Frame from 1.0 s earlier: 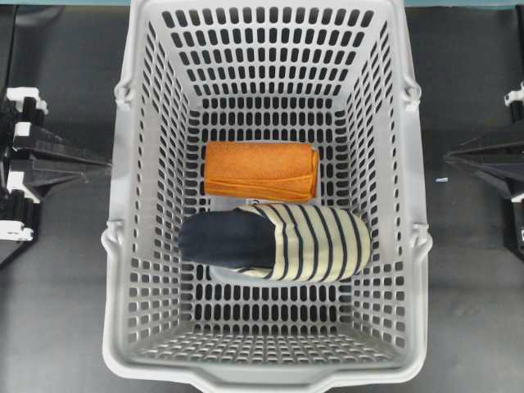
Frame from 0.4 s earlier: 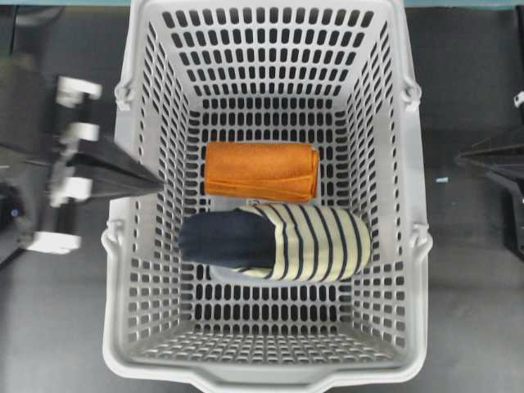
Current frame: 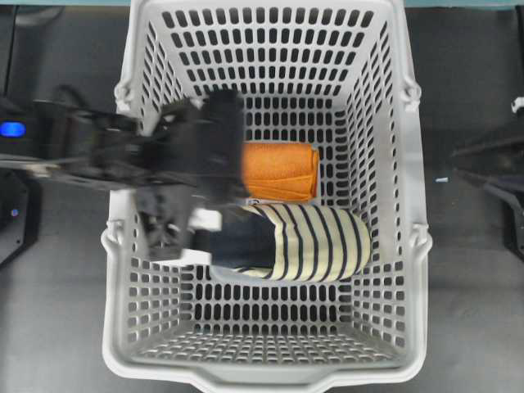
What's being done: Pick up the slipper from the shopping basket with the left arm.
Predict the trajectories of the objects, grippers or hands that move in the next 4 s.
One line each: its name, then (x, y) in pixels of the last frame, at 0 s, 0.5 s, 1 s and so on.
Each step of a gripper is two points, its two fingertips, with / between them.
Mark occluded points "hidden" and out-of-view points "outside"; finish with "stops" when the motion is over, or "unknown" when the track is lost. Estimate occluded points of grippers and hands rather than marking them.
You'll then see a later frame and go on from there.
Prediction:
striped slipper with navy insole: (275, 242) (275, 242) (275, 244) (270, 249) (266, 234) (274, 227) (274, 227) (271, 227) (268, 227)
left gripper: (223, 176)/(218, 219) (272, 189)/(265, 255) (276, 201)/(271, 277) (274, 221)/(270, 271) (272, 205)/(265, 254) (280, 196)/(272, 248) stops
right gripper: (452, 151)/(454, 171) (450, 137)/(460, 189) (449, 137)/(459, 189) (452, 137)/(462, 189) (454, 137)/(463, 189) stops

